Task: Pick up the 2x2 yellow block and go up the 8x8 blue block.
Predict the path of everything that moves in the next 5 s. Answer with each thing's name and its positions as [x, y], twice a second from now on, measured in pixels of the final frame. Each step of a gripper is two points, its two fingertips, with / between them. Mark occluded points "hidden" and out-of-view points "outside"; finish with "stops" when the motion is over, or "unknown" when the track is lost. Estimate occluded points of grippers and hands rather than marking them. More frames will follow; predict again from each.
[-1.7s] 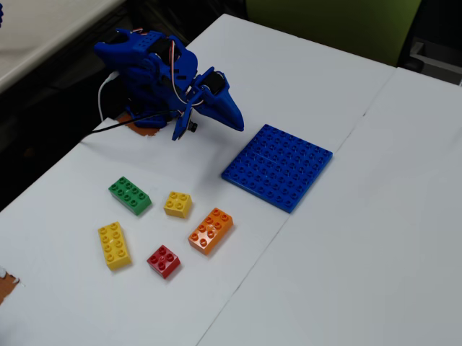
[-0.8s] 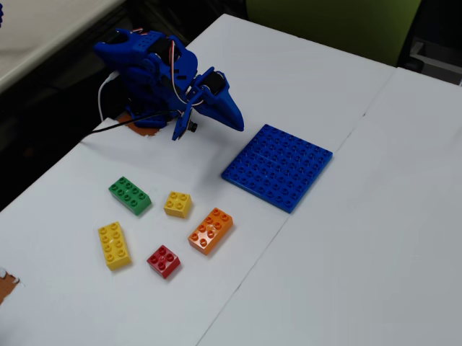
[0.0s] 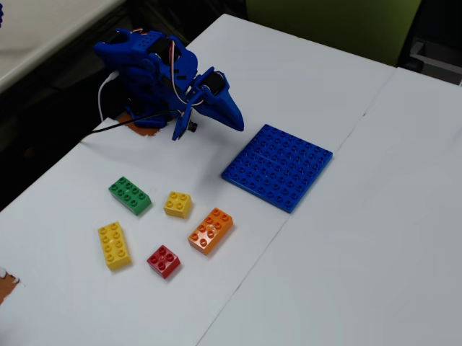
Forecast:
blue gripper: [241, 131]/[243, 128] [231, 125]/[233, 122] [221, 119]/[224, 115] [207, 119]/[211, 114] [185, 147]/[190, 140] [176, 177]/[183, 161] [169, 193]/[180, 167] [169, 209]/[180, 182] [172, 217]/[181, 190] [173, 217]/[182, 194] [174, 216]/[184, 197]

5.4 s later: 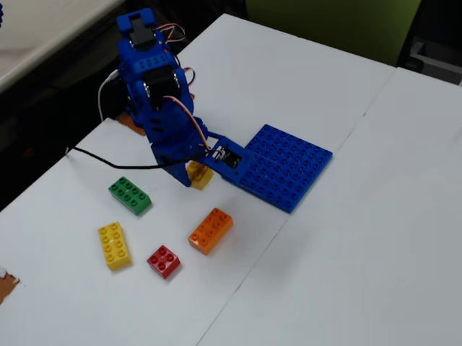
yellow 2x2 block: [199, 175] [237, 141] [268, 119] [276, 125] stops
blue gripper: [188, 187]/[203, 167] [224, 151]/[240, 132] [256, 129]/[271, 110] [264, 135]/[279, 116] stops

